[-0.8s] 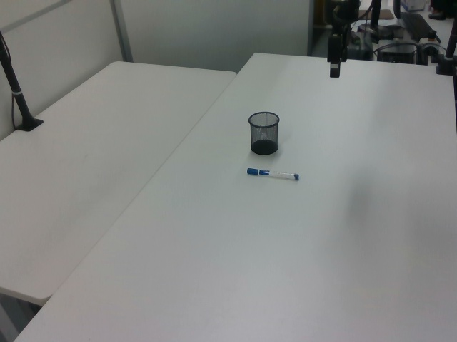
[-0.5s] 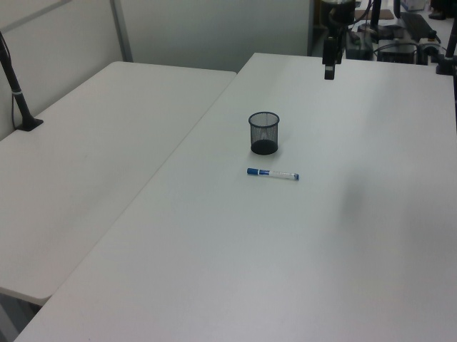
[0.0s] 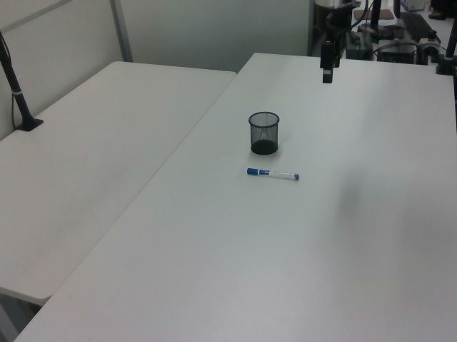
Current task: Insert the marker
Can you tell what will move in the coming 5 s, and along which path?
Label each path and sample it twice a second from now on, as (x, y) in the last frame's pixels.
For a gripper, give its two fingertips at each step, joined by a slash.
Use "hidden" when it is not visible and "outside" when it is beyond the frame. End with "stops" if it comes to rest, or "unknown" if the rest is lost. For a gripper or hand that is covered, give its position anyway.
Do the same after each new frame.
blue and white marker: (273, 174) (273, 174) (273, 174) (273, 174) (273, 174) (273, 174) (267, 167) (259, 122) (259, 98) (258, 100) (256, 111)
gripper: (335, 68)/(328, 82) (312, 86)/(305, 100) (287, 125)/(278, 141) (272, 146)/(262, 162) (260, 156)/(253, 168) (258, 169)/(253, 178) (253, 168)/(251, 172) (242, 116)/(239, 120) (248, 85)/(244, 88) (248, 84)/(244, 87) (244, 96)/(240, 98)

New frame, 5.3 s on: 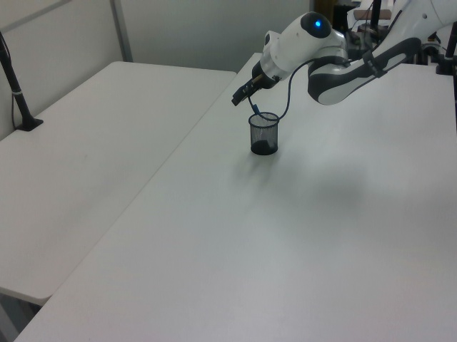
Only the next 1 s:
gripper: (247, 95)/(236, 102) (251, 86)/(231, 99) (272, 85)/(250, 101)

